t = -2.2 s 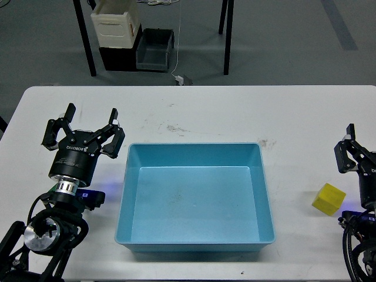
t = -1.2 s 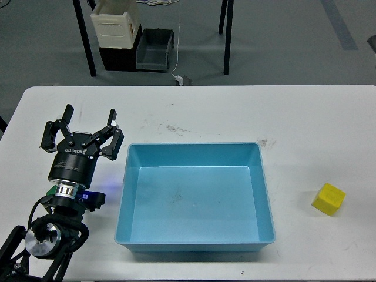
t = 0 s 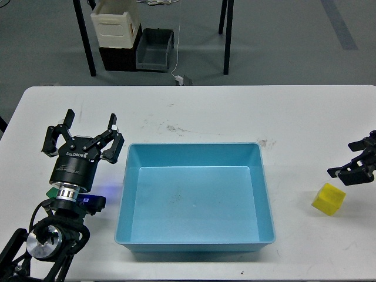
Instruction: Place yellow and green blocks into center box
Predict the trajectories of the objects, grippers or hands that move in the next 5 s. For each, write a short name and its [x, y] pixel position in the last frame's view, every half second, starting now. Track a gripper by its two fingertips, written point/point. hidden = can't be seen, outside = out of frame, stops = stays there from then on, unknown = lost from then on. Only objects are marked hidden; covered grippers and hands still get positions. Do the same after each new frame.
yellow block: [329, 199] [329, 199] [329, 199] [312, 165] [257, 118] [212, 170] [210, 203] stops
left gripper: [72, 111]/[113, 115] [72, 113]/[113, 117] [72, 112]/[113, 116] [70, 111]/[112, 115] [59, 98]/[102, 107] [40, 76]/[85, 93] outside outside [50, 92]/[21, 90] [68, 173]/[45, 151] [70, 200]/[50, 175]
right gripper: [350, 146]/[329, 172] [338, 177]/[324, 206] [337, 182]/[324, 210] [316, 151]/[303, 172] [262, 103]/[249, 127] [215, 151]/[207, 177] [213, 164]/[205, 190] [214, 92]/[196, 113] [290, 70]/[289, 65] [356, 98]/[369, 78] [369, 110]/[375, 94]

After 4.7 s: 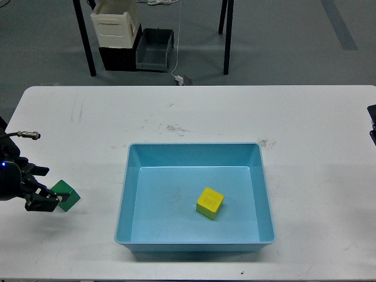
green block: [63, 196] [64, 196] [65, 196] [68, 184] [96, 142] [165, 147] [173, 175] [177, 186] stops
left gripper: [68, 197]/[48, 172] [73, 202]/[53, 178] [78, 206]/[58, 185] [79, 193]/[60, 175] [101, 150]/[86, 133] [166, 158]/[155, 136] [177, 186]/[168, 162] [180, 195]/[174, 163] [194, 83]/[191, 98] [117, 49]/[130, 86] [57, 100]/[94, 108]
right gripper: [369, 108]/[375, 91] [368, 112]/[375, 97] [368, 116]/[375, 102] [372, 116]/[375, 105] [375, 121]/[375, 110] outside outside [375, 125]/[375, 109] [328, 100]/[360, 75] [320, 106]/[365, 90] [331, 131]/[374, 130]

